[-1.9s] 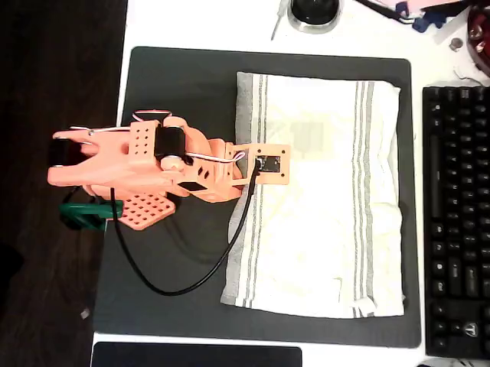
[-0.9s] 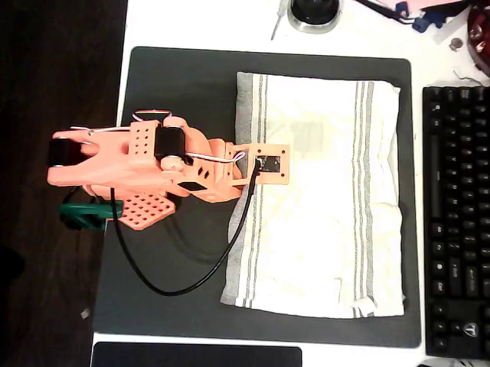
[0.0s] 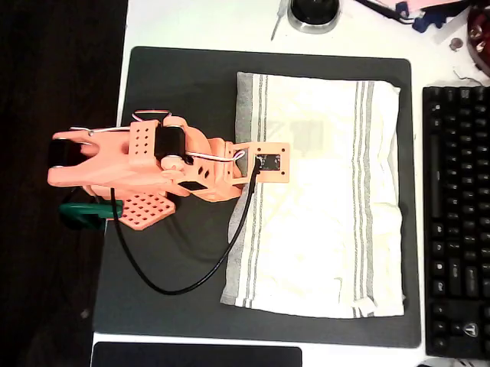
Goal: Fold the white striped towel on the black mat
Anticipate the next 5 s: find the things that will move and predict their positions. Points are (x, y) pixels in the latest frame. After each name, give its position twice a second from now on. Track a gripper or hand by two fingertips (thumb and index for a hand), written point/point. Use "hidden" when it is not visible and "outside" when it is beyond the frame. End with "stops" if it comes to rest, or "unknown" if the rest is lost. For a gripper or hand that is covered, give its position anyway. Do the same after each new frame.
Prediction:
white striped towel: (315, 196) (315, 196) (315, 196) (315, 196) (315, 196) (315, 196) (315, 196) (315, 196) (315, 196) (314, 186) (313, 168)
orange robot gripper: (228, 181)/(228, 176) (231, 178)/(230, 173) (250, 145)/(248, 139) (280, 104)/(279, 94) (302, 86)/(303, 70) (310, 90)/(313, 69) (307, 91)/(310, 69) (305, 89)/(309, 71) (309, 89)/(310, 81) (310, 78)/(311, 74) (310, 61)/(310, 56)
human hand: outside outside outside (64, 297)/(52, 294) (89, 284)/(76, 280) (117, 281)/(101, 274) (112, 283)/(96, 275) (112, 277)/(96, 270) (116, 285)/(101, 277) (101, 263)/(85, 258) (79, 269)/(64, 267)

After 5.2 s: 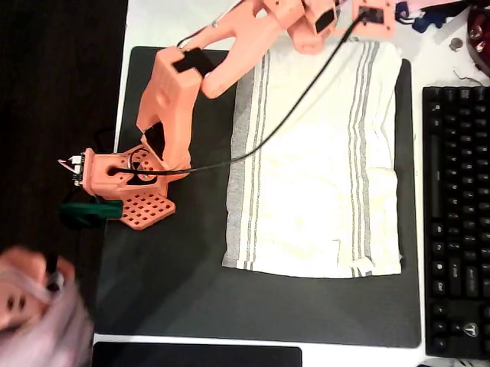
white striped towel: (313, 159) (312, 180) (310, 213) (310, 213) (310, 213) (310, 213) (310, 213) (310, 213) (305, 213) (300, 213) (300, 212)
orange robot gripper: (309, 54)/(310, 49) (310, 131)/(312, 126) (296, 236)/(298, 232) (280, 218)/(284, 207) (260, 192)/(264, 176) (238, 183)/(243, 165) (221, 197)/(231, 180) (218, 212)/(233, 197) (219, 210)/(231, 199) (220, 202)/(226, 196) (230, 194)/(234, 190)

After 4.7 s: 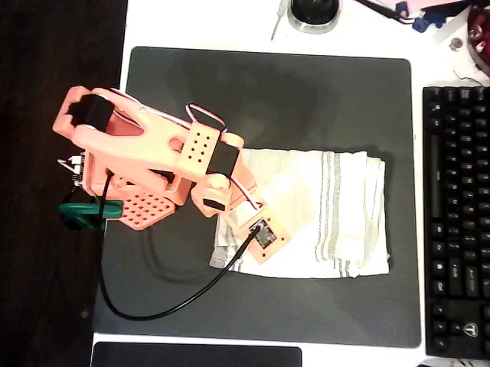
white striped towel: (300, 213) (300, 211) (314, 213) (324, 214) stops
orange robot gripper: (222, 200)/(226, 196) (235, 191)/(239, 187) (274, 192)/(278, 188) (328, 201)/(332, 197) (354, 213)/(359, 208) (363, 203)/(373, 193) (325, 177)/(334, 166) (337, 168)/(344, 158) (341, 190)/(347, 181) (342, 219)/(348, 211) (343, 248)/(349, 242)

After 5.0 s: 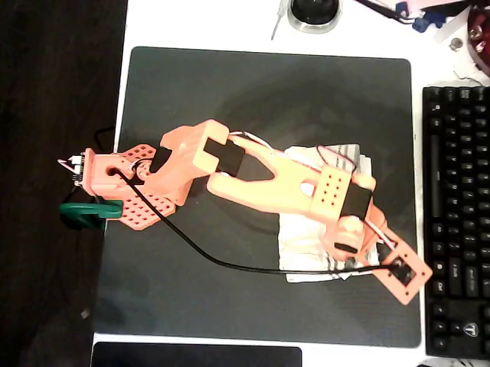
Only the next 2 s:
orange robot gripper: (343, 248)/(349, 242) (313, 223)/(318, 216) (284, 197)/(287, 190) (256, 177)/(258, 171) (234, 182)/(236, 176)

